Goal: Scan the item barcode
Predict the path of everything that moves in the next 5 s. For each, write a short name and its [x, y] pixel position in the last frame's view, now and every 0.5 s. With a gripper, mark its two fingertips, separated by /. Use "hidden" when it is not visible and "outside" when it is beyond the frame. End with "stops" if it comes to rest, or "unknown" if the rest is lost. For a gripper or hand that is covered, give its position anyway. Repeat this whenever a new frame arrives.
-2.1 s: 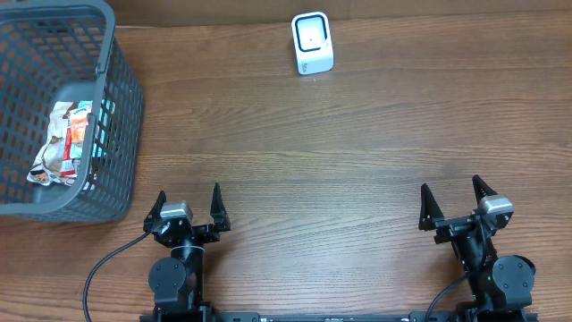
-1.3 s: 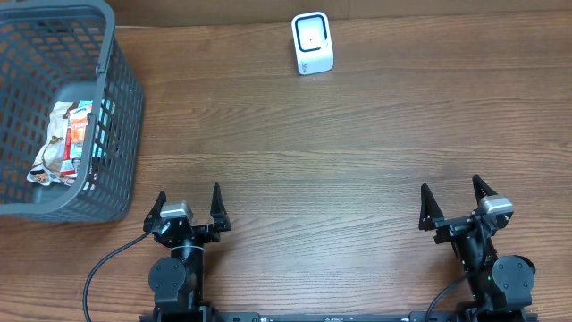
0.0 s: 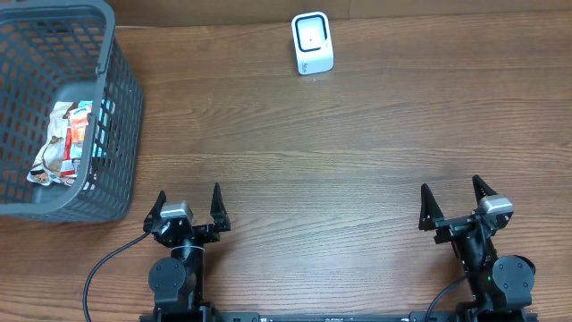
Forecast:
robot's left gripper: [169, 192]/[215, 187] [169, 192]/[215, 187] [169, 192]/[215, 187] [168, 191]/[214, 186] [179, 200]/[226, 200] [175, 202]/[227, 208] [166, 164]/[221, 169] [160, 92]/[211, 93] [14, 94]/[70, 72] [23, 129]/[69, 108] [54, 136]/[95, 125]

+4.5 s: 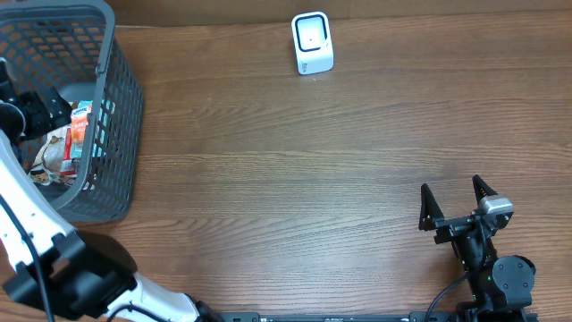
teal snack packet: [87, 130] [87, 130] [87, 130] [87, 130] [87, 130] [67, 108] [42, 55] [141, 61] [283, 106] [338, 155] [342, 168]
robot's left gripper: [23, 129]/[69, 108] [54, 136]/[95, 125] [76, 139]/[116, 133] [88, 146]/[125, 139] [97, 144]/[117, 141] [78, 126]/[99, 121] [22, 69]/[51, 59] [139, 84]/[169, 79] [273, 118]/[300, 123] [317, 170]/[340, 174] [326, 180]/[349, 182]

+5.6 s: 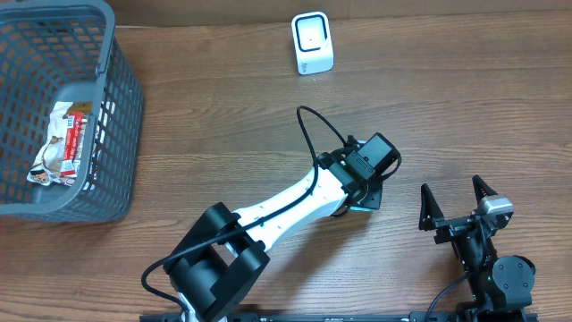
robot's left gripper: [350, 194]/[372, 196] [343, 192]/[385, 197] [351, 169]/[397, 178] [301, 156]/[348, 164] [237, 141]/[282, 134] [178, 134]/[221, 118] [152, 135]/[194, 114] stops
robot's right gripper: [426, 186]/[474, 178] [426, 186]/[474, 178] [426, 186]/[474, 178] [426, 186]/[474, 178] [429, 184]/[478, 178] [425, 189]/[470, 183] [444, 169]/[495, 167] [414, 154]/[434, 155] [363, 179]/[373, 179] [347, 178]/[359, 178] [338, 182]/[356, 180]

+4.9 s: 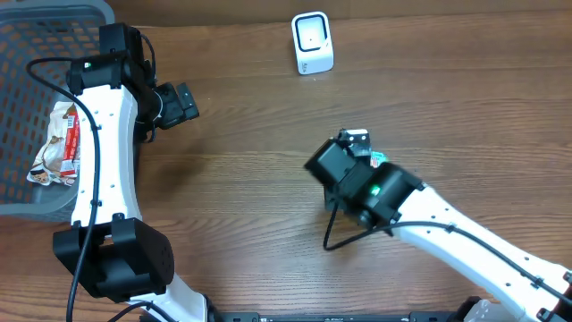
robot's right gripper: [340, 183]/[356, 182] [337, 176]/[356, 175] [344, 176]/[362, 175] [343, 176]/[361, 174] [348, 180]/[364, 178] [348, 180]/[364, 178] [352, 180]/[363, 179] [360, 180]/[360, 180] [348, 158]/[348, 158] [276, 154]/[276, 154] [272, 146]/[272, 146]

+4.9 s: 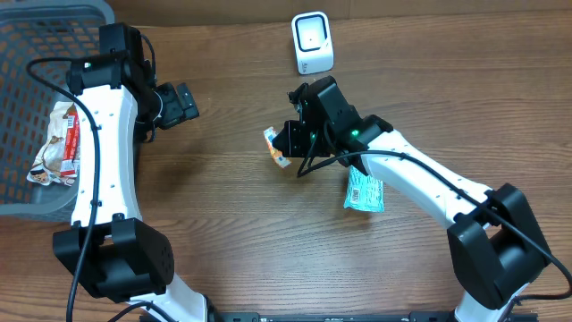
small orange packet: [277, 148] [279, 165] [263, 165] [259, 170] [254, 176] [251, 181] hidden [252, 181] [255, 180] stops
robot's right gripper: [275, 144]/[275, 144] [278, 162]/[278, 162] [264, 162]/[264, 162] [263, 169]/[268, 169] [268, 175]/[275, 174] [260, 171]/[262, 170] [234, 192]/[243, 183] [236, 186]/[246, 177] [240, 192]/[250, 183] [254, 190]/[264, 181] [245, 187]/[257, 178]

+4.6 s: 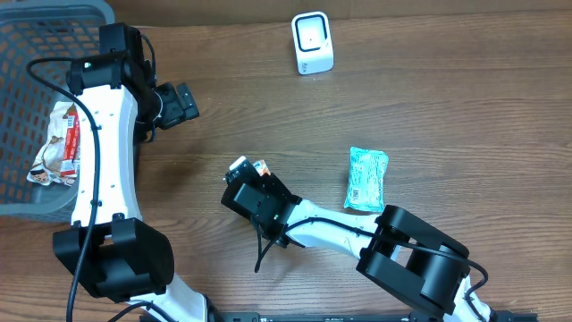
small orange packet: [258, 179] [258, 179] [258, 179] [259, 178] [260, 168] [258, 162] [254, 178] [247, 187] [238, 191] stops
robot's right gripper: [253, 190]/[263, 182] [245, 187]/[257, 177] [251, 188]/[262, 180] [259, 185]/[261, 184] [255, 164]/[255, 164] [257, 167]/[257, 167] [254, 182]/[257, 182] [253, 183]/[258, 181] [255, 176]/[261, 175] [240, 193]/[240, 193] [241, 188]/[241, 188]

